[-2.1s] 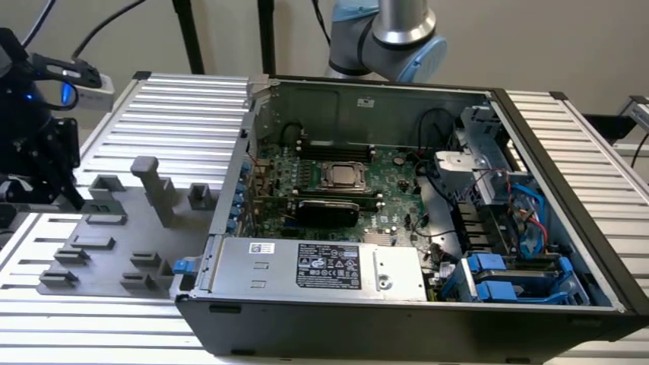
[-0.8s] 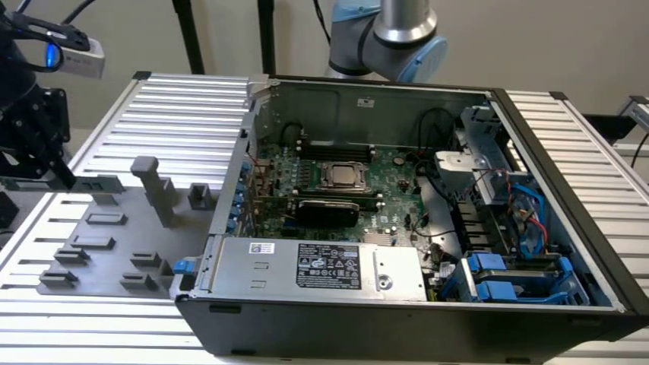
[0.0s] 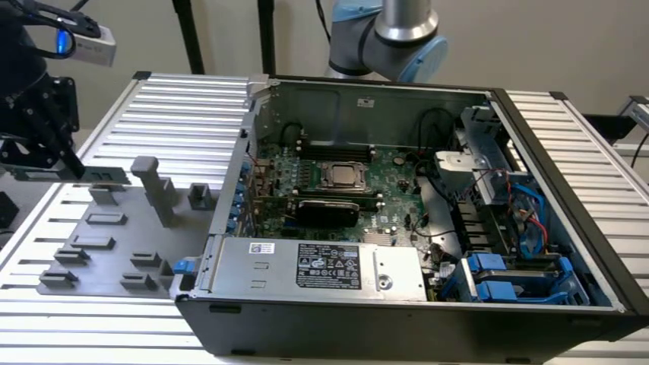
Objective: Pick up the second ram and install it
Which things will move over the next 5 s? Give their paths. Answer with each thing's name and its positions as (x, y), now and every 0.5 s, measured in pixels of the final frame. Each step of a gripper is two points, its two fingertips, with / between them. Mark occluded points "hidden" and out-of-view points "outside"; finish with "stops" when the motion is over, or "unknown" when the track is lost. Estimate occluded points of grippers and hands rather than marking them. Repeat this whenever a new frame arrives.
green RAM stick: (69, 174) (78, 169) (87, 164) (96, 159) (106, 154) (115, 150) (125, 145) (134, 141) (146, 137) (158, 133) (172, 130)
gripper: (76, 174)/(75, 176) (85, 169)/(84, 171) (96, 164)/(94, 166) (106, 159)/(105, 162) (116, 155)/(115, 157) (125, 150)/(124, 152) (135, 145)/(134, 147) (144, 141)/(143, 143) (154, 137)/(154, 139) (166, 133)/(165, 135) (181, 130)/(181, 132)

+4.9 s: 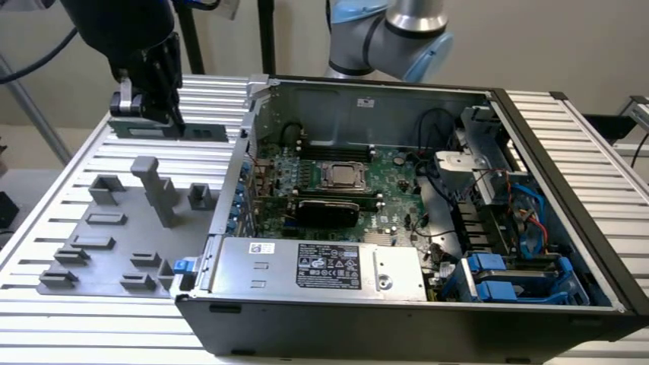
green RAM stick: (168, 131) (186, 129) (205, 126) (223, 124) (243, 123) (261, 122) (278, 121) (291, 117) (303, 112) (316, 108) (324, 106)
gripper: (178, 131)/(177, 133) (195, 128)/(194, 131) (213, 127)/(213, 129) (233, 125)/(232, 127) (252, 124)/(251, 126) (271, 123)/(270, 125) (288, 122)/(288, 124) (303, 119)/(303, 121) (313, 114)/(313, 116) (323, 110)/(323, 111) (331, 106)/(331, 108)

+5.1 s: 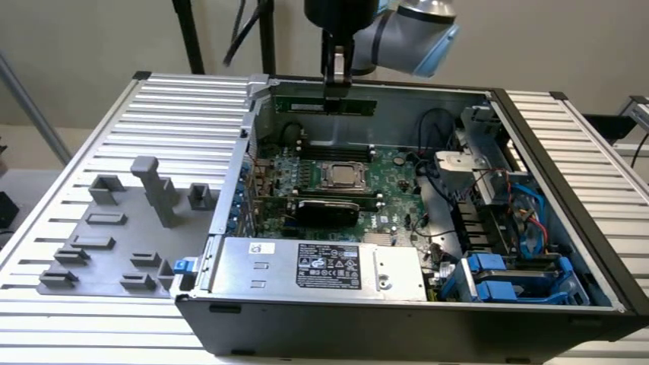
green RAM stick: (326, 105) (331, 108) (337, 112) (342, 116) (344, 121) stops
gripper: (332, 106)/(332, 108) (338, 108)/(338, 109) (343, 112)/(343, 114) (348, 117)/(348, 119) (350, 121)/(350, 123) stops

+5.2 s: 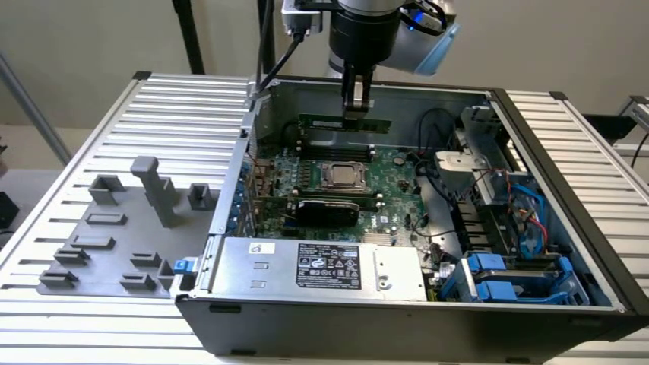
green RAM stick: (345, 124) (344, 125) (344, 127) (344, 129) (343, 133) (343, 137) (342, 142) (341, 146) (340, 151) (340, 154) (340, 159)
gripper: (350, 124)/(350, 125) (350, 124)/(350, 125) (350, 124)/(350, 126) (350, 129)/(350, 131) (349, 133)/(349, 135) (348, 138)/(348, 140) (347, 142)/(347, 144) (347, 147)/(347, 149) (346, 151)/(346, 153) (346, 156)/(346, 157) (345, 160)/(345, 161)

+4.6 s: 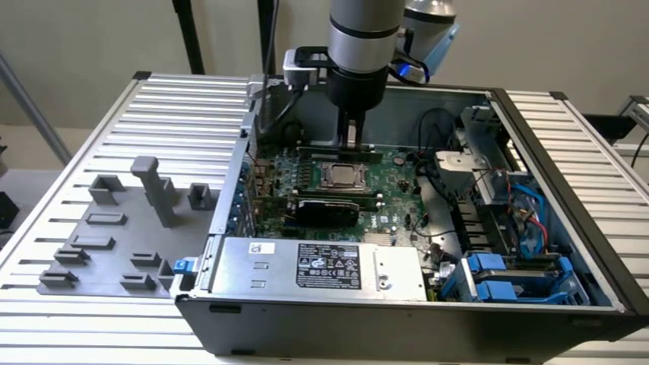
green RAM stick: (340, 155) (340, 159) (340, 163) (340, 166) (341, 170) (341, 173) (341, 177) (341, 181) stops
gripper: (346, 156)/(345, 158) (345, 161)/(345, 162) (346, 165)/(346, 166) (347, 168)/(347, 169) (347, 172)/(347, 173) (347, 176)/(347, 177) (346, 179)/(346, 181) (345, 182)/(345, 183) stops

